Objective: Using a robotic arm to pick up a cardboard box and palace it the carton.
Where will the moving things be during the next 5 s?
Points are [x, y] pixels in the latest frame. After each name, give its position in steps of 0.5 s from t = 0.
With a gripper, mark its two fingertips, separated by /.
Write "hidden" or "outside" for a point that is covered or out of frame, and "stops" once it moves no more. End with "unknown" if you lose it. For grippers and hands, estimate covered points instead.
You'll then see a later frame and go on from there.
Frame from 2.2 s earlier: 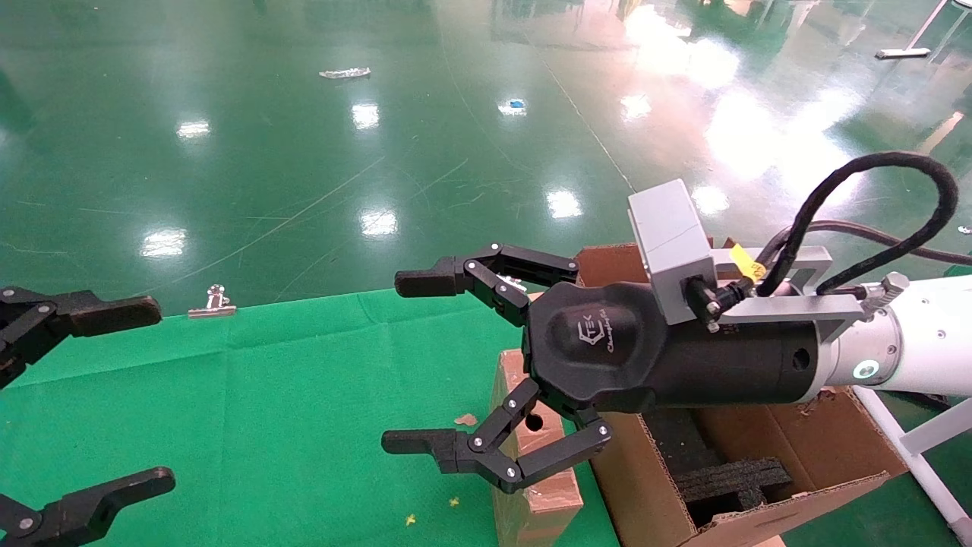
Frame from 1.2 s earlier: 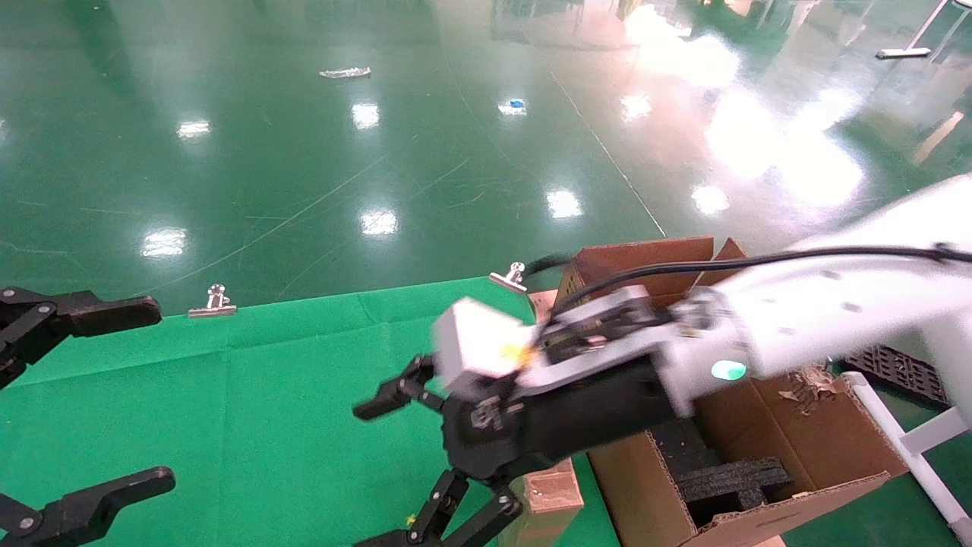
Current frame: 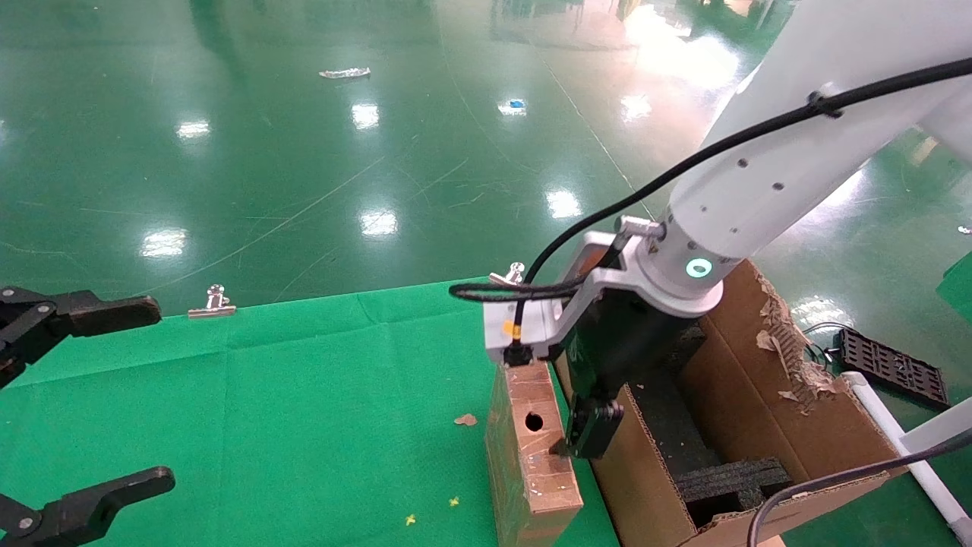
small brown cardboard box: [530, 451] [530, 451] [530, 451] [531, 451] [535, 451] [547, 416] [570, 238] [652, 179] [758, 280] [759, 337] [759, 368]
robot's left gripper: outside/[35, 384] outside/[35, 384] outside/[35, 384] outside/[35, 384] outside/[37, 385] [60, 529]/[54, 396] [81, 482]/[77, 424] [85, 458]/[84, 443] [85, 456]/[84, 446] [83, 470]/[81, 433] [69, 512]/[63, 405]
robot's right gripper: [546, 451]/[535, 379] [549, 451]/[552, 380] [517, 436]/[561, 398] [507, 451]/[555, 419] [514, 461]/[557, 429] [528, 462]/[556, 441] [519, 324]/[530, 315] [674, 188]/[683, 183] [745, 292]/[755, 289] [762, 336]/[772, 334] [765, 368]/[775, 366]

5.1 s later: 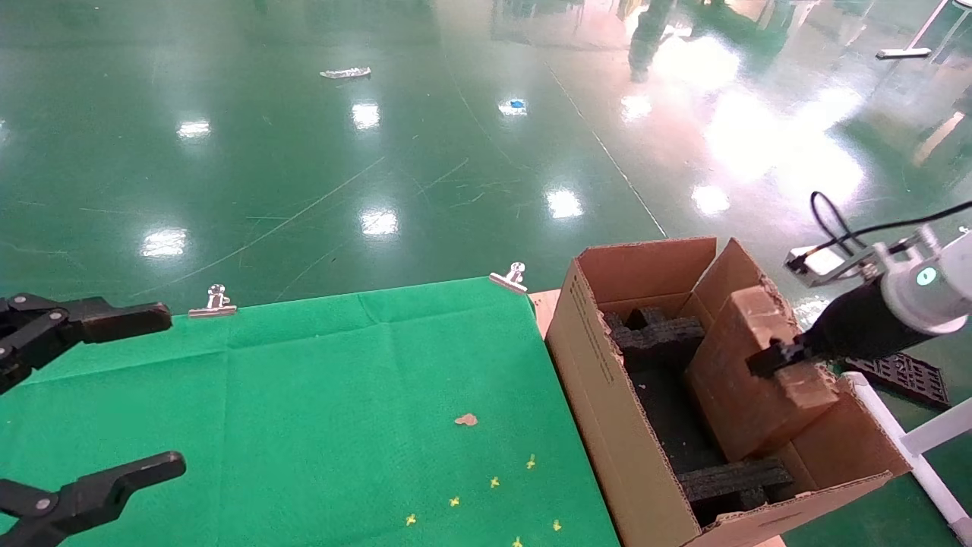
small brown cardboard box: [759, 374] [743, 394] [737, 398] [738, 398] [718, 406] [706, 410] stops
robot's left gripper: [65, 520]/[59, 400] outside/[39, 387] stops
robot's right gripper: [762, 374]/[772, 372] [744, 398]/[753, 395] [737, 409]/[746, 407] [736, 408]/[752, 404] [726, 390]/[758, 380] [708, 271]/[752, 255] [690, 184]/[736, 163] [588, 216]/[624, 187] [499, 270]/[525, 225] [435, 337]/[453, 265] [406, 430]/[412, 314]

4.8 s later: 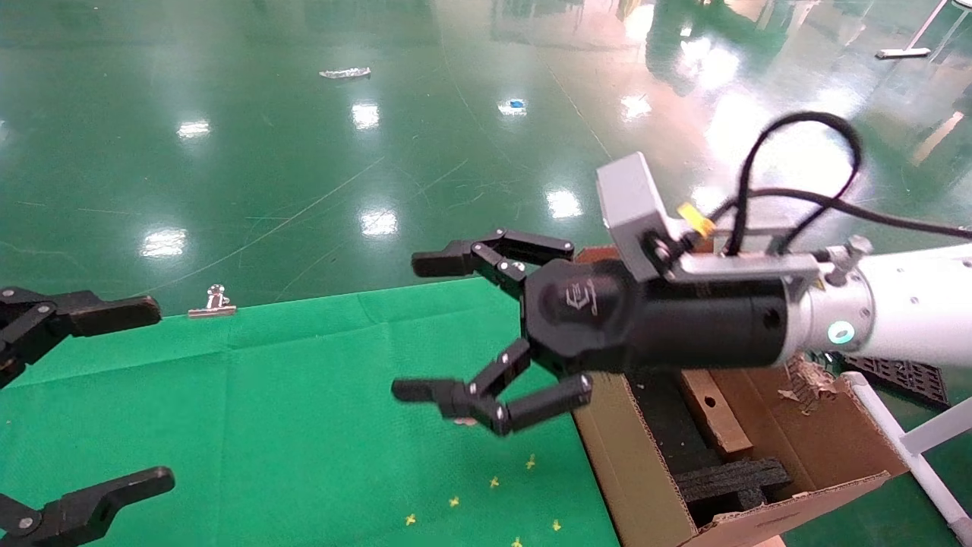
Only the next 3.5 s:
robot's right gripper: [413, 392]/[423, 294] [405, 458]/[408, 327] [405, 449]/[408, 322] stops

